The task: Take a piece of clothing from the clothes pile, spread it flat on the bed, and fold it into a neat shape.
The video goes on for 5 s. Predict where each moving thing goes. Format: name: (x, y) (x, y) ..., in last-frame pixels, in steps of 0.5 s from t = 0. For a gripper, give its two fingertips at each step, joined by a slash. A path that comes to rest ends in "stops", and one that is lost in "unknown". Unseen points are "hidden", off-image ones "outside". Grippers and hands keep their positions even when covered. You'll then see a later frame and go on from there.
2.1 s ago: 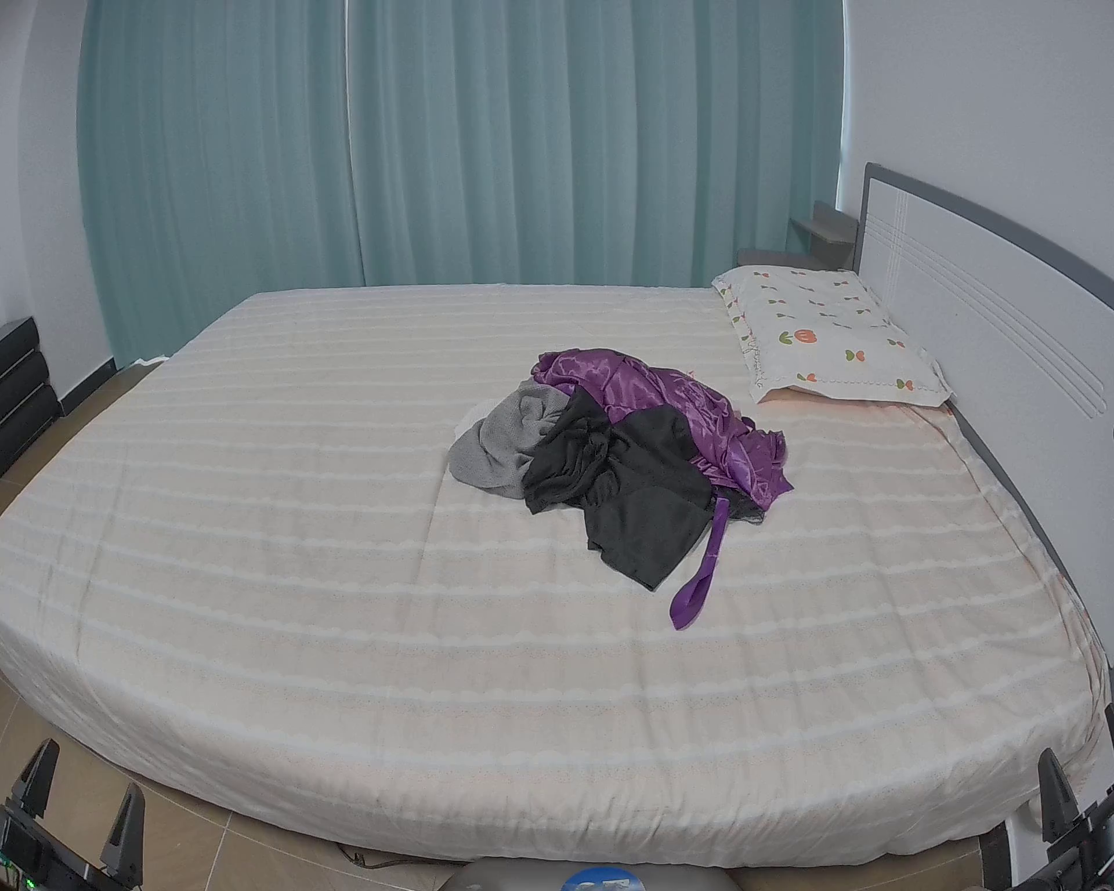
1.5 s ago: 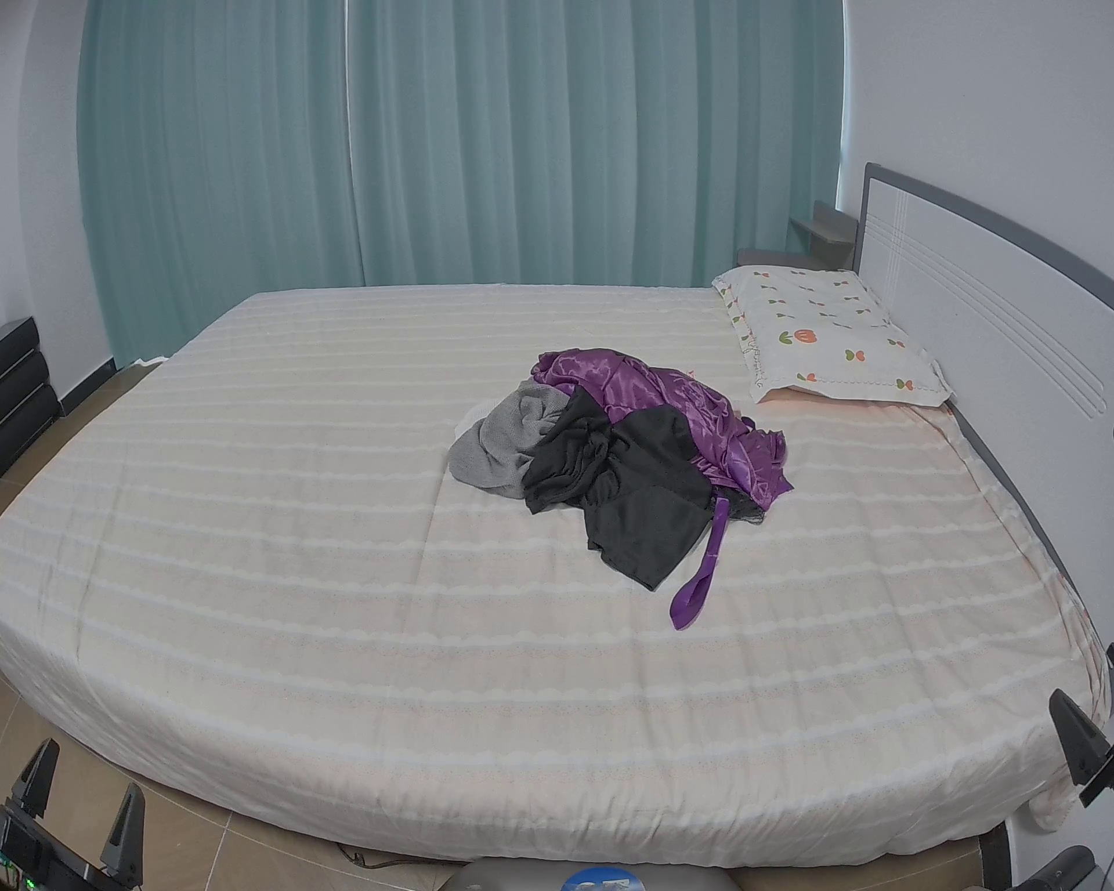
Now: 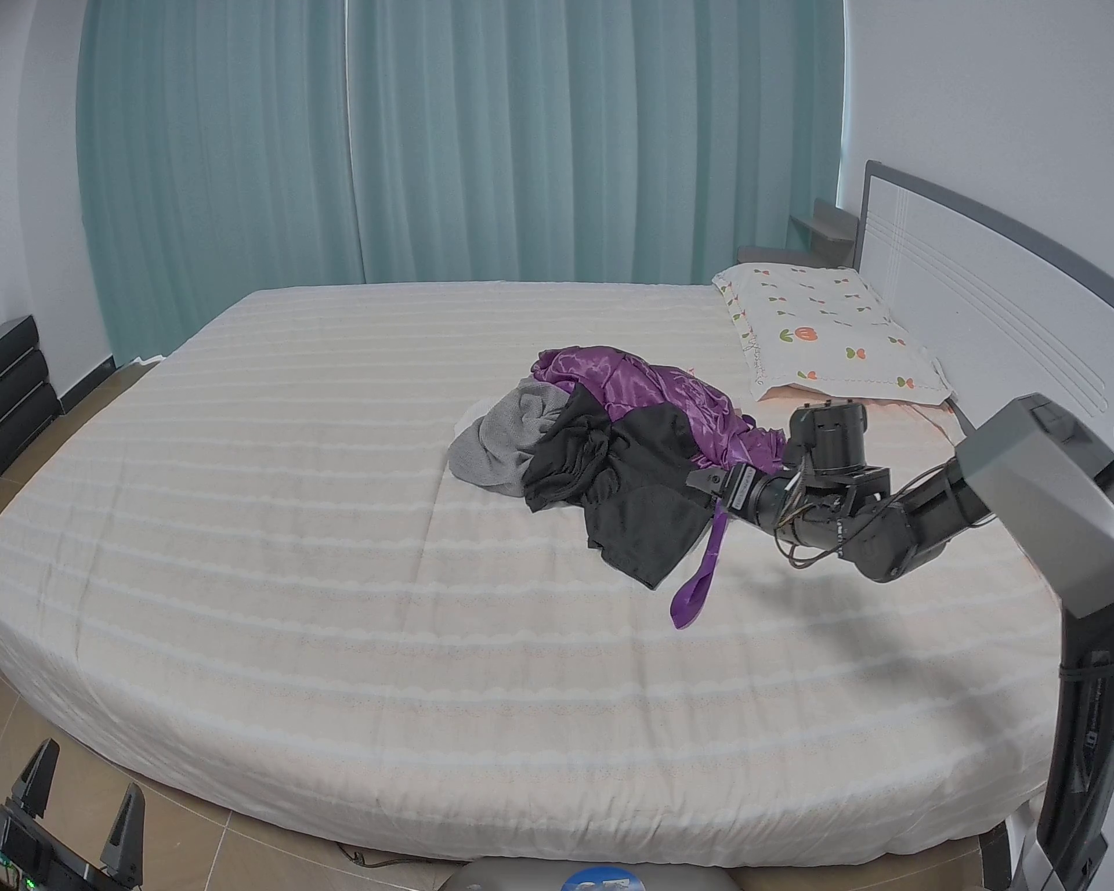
black T-shirt: (630, 480) (630, 480) (630, 480) (630, 480) (630, 482) (642, 496) (648, 516) (656, 539) (663, 538) (667, 537) (672, 533)
robot's left gripper: (55, 742)/(133, 786) (55, 742)/(133, 786) (55, 742)/(133, 786) (55, 742)/(133, 786) (55, 742)/(133, 786) (55, 742)/(134, 786) (55, 741)/(134, 786) (49, 735)/(128, 781) (19, 647)/(85, 691) (116, 616)/(193, 653) (233, 618)/(316, 650)
robot's right gripper: (695, 481)/(756, 513) (628, 524)/(686, 558) (616, 549)/(674, 579) (624, 551)/(644, 562) (643, 566)/(647, 569) (674, 592)/(677, 595) (724, 562)/(727, 565) (763, 541)/(766, 543) (770, 528)/(773, 531) (777, 509)/(780, 512) (787, 484)/(790, 487)

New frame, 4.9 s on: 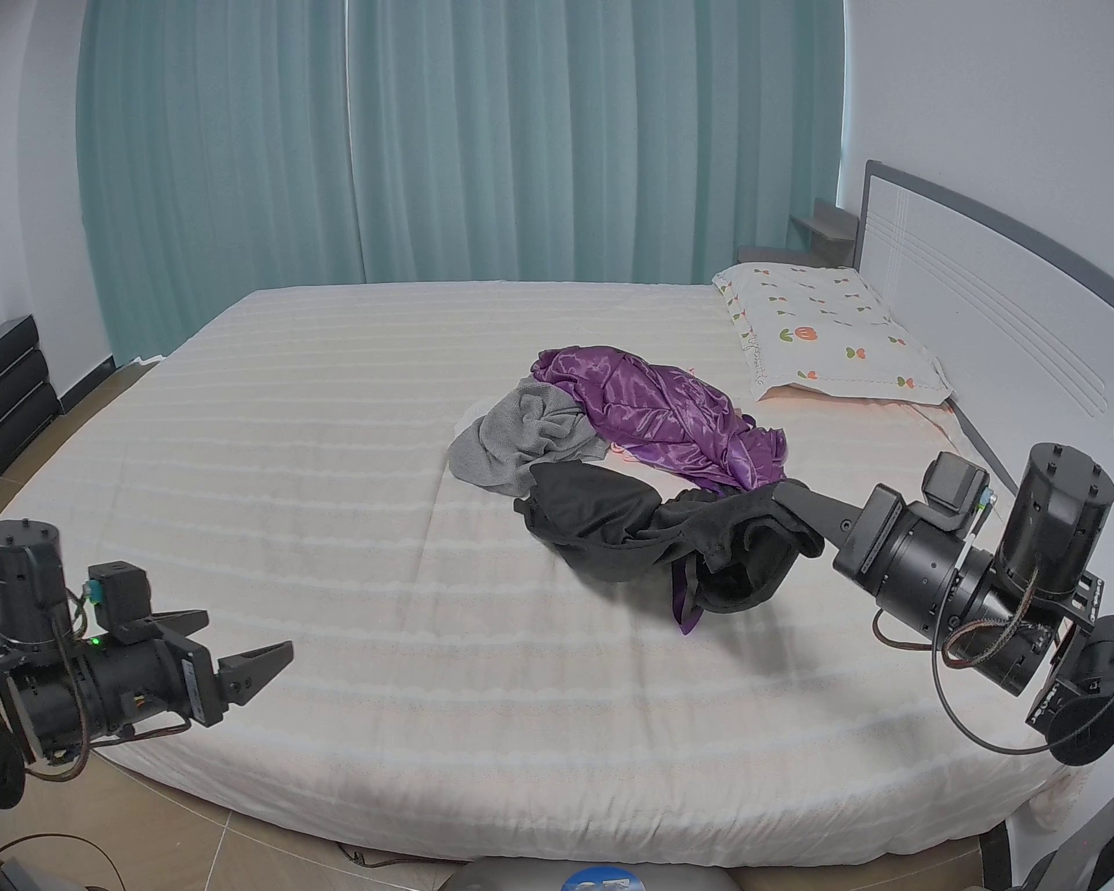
black T-shirt: (670, 534) (677, 527) (696, 517) (704, 517) (707, 516) (710, 516) (714, 511) (714, 508) (697, 518) (665, 531) (633, 544)
robot's left gripper: (204, 616)/(286, 646) (347, 617)/(439, 646) (470, 628)/(566, 655) (512, 605)/(604, 620) (508, 577)/(592, 583) (474, 535)/(552, 531) (461, 569)/(536, 568) (486, 580)/(549, 580) (495, 595)/(500, 594) (431, 486)/(437, 484) (356, 449)/(362, 446)
robot's right gripper: (782, 492)/(785, 495) (800, 452)/(803, 456) (787, 396)/(789, 400) (783, 375)/(785, 379) (783, 365)/(785, 369) (796, 360)/(798, 364) (829, 313)/(831, 318) (820, 313)/(822, 318) (814, 344)/(817, 348) (816, 292)/(819, 295) (816, 319)/(819, 323)

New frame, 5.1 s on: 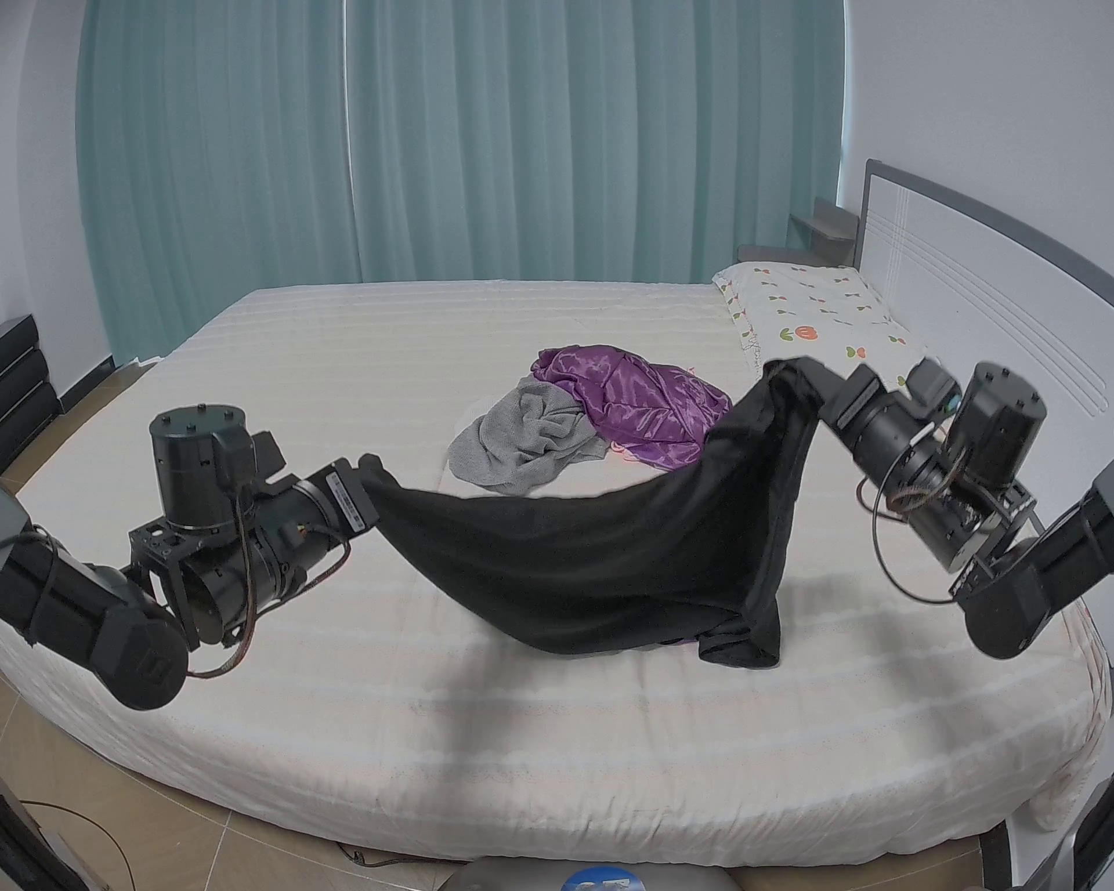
black T-shirt: (627, 546) (611, 595) (608, 604) (604, 596) (605, 589) (616, 587) (625, 591) (632, 593) (639, 595) (645, 599) (650, 612)
robot's left gripper: (363, 478)/(368, 475) (385, 570)/(389, 567) (384, 600)/(389, 598) (382, 604)/(387, 601) (379, 594)/(384, 591) (372, 589)/(377, 587) (368, 586)/(373, 583) (362, 575)/(367, 572) (360, 570)/(364, 566) (356, 572)/(360, 569) (357, 582)/(362, 580)
robot's right gripper: (805, 366)/(807, 369) (785, 497)/(788, 500) (792, 519)/(795, 522) (787, 523)/(790, 526) (785, 526)/(788, 529) (789, 506)/(792, 509) (790, 498)/(793, 501) (790, 497)/(792, 500) (793, 486)/(795, 489) (790, 493)/(793, 496) (804, 515)/(806, 518)

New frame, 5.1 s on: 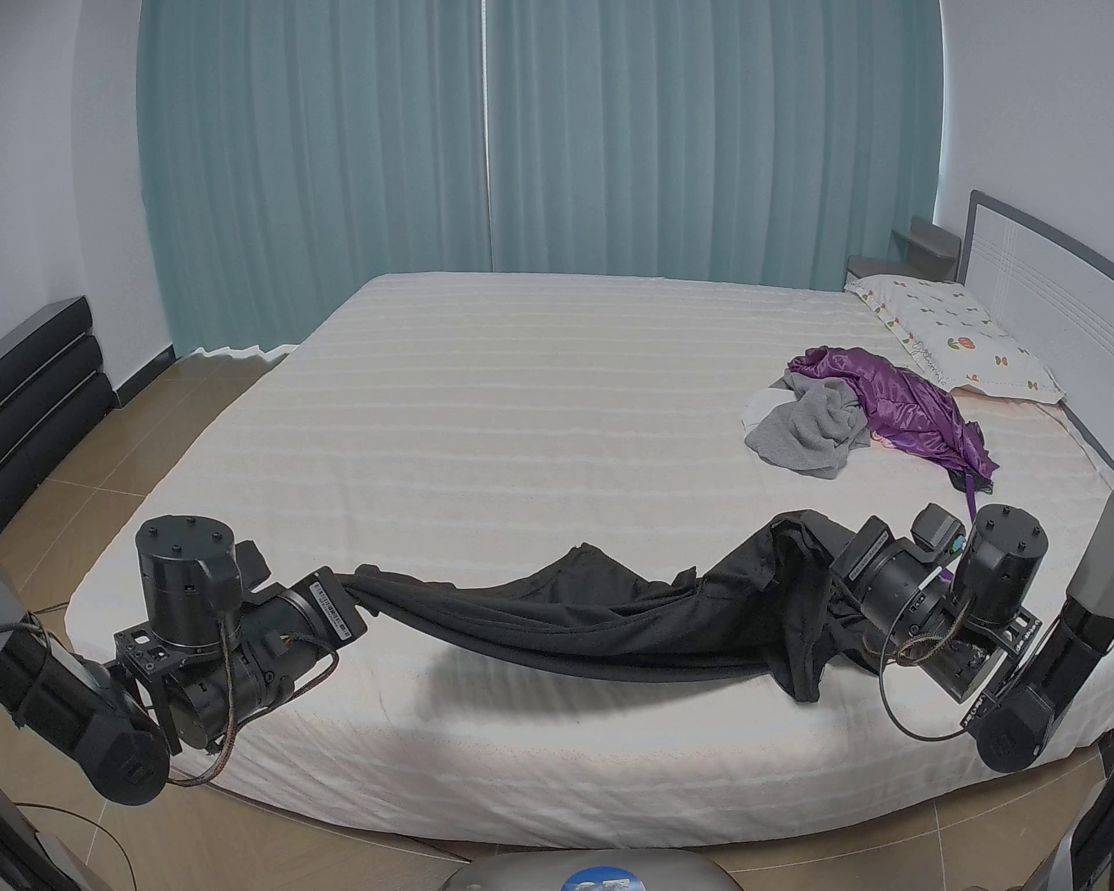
black T-shirt: (651, 614) (641, 607) (650, 589) (644, 553) (630, 555) (622, 587) (614, 618) (612, 637) (609, 644) stops
robot's left gripper: (356, 585)/(361, 582) (351, 599)/(356, 596) (305, 580)/(311, 576) (307, 433)/(313, 427) (373, 400)/(378, 395) (400, 424)/(405, 420) (418, 465)/(422, 461) (430, 506)/(434, 503) (402, 543)/(451, 494) (371, 524)/(420, 471) (361, 565)/(412, 511)
robot's right gripper: (808, 519)/(811, 522) (842, 524)/(844, 527) (922, 447)/(923, 450) (944, 259)/(946, 264) (854, 268)/(857, 272) (808, 312)/(811, 315) (773, 373)/(777, 375) (754, 426)/(758, 428) (730, 440)/(781, 472) (775, 437)/(822, 474) (771, 470)/(820, 507)

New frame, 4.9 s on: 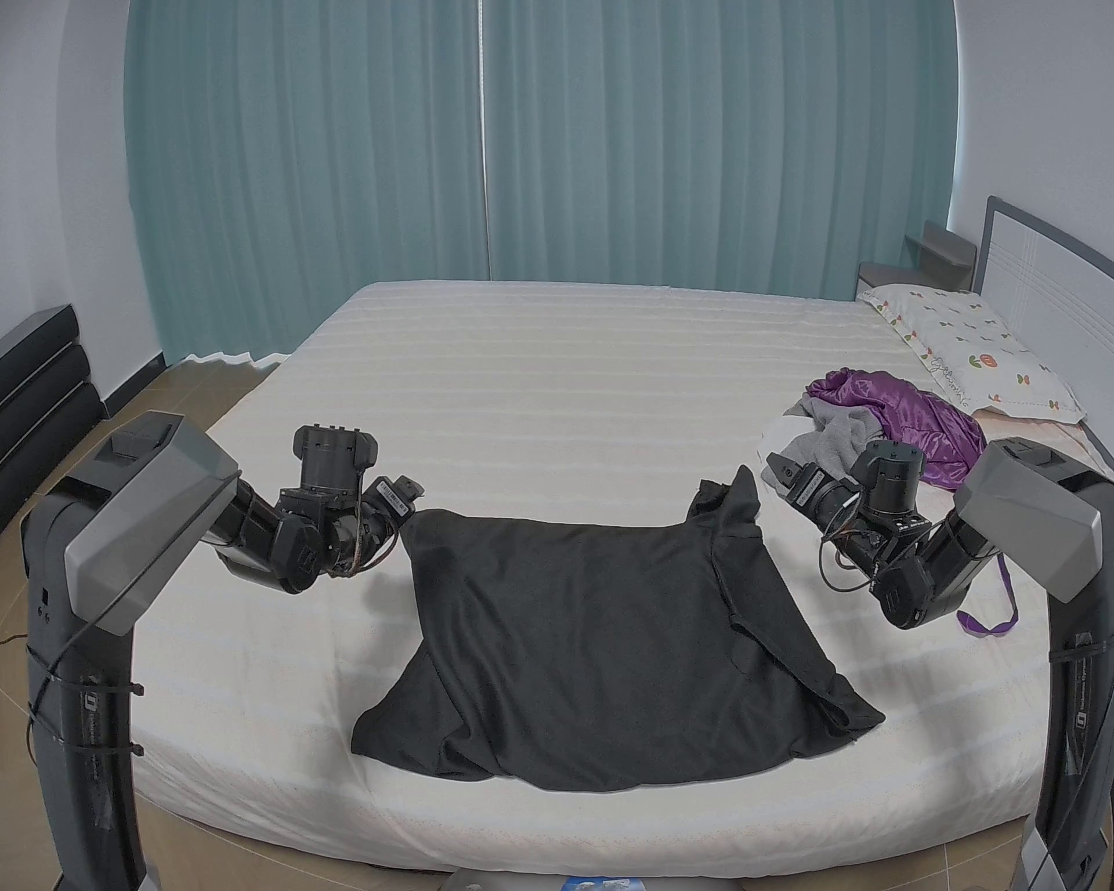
robot's left gripper: (366, 544)/(416, 491) (346, 617)/(393, 555) (358, 637)/(397, 566) (357, 638)/(394, 567) (356, 641)/(394, 570) (356, 642)/(394, 571) (354, 644)/(392, 573) (350, 646)/(389, 575) (349, 656)/(389, 585) stops
robot's right gripper: (773, 461)/(822, 498) (745, 509)/(801, 539) (699, 575)/(766, 584) (740, 584)/(744, 584) (798, 537)/(802, 538) (826, 525)/(836, 529) (813, 511)/(859, 547) (837, 540)/(876, 586) (839, 571)/(873, 621) (838, 584)/(873, 633) (838, 585)/(872, 634)

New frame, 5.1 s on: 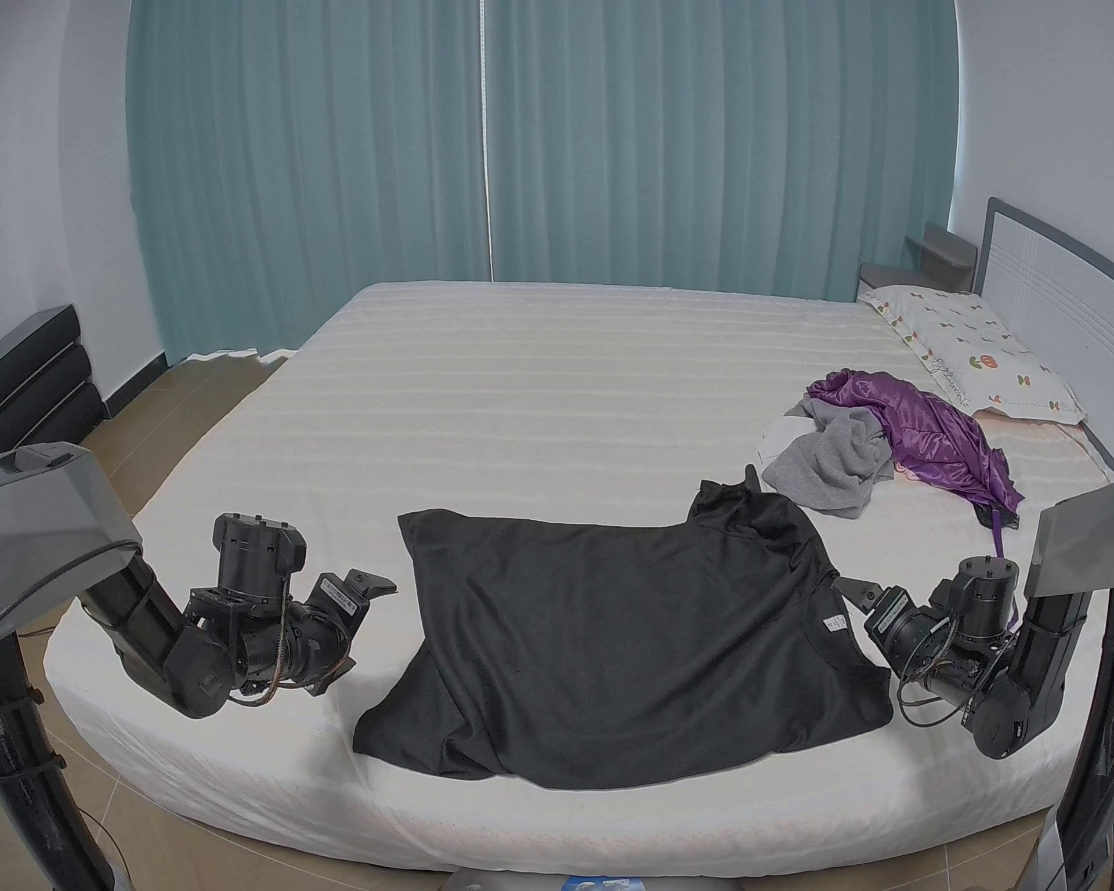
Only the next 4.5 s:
black T-shirt: (623, 640) (594, 646) (590, 648) (587, 651) (586, 650) (584, 645) (571, 629) stops
robot's left gripper: (352, 658)/(392, 587) (352, 655)/(392, 584) (345, 594)/(388, 527) (348, 546)/(387, 490) (362, 540)/(401, 489) (377, 515)/(380, 512) (363, 455)/(365, 452) (342, 498)/(382, 453) (313, 544)/(357, 495) (285, 608)/(329, 551)

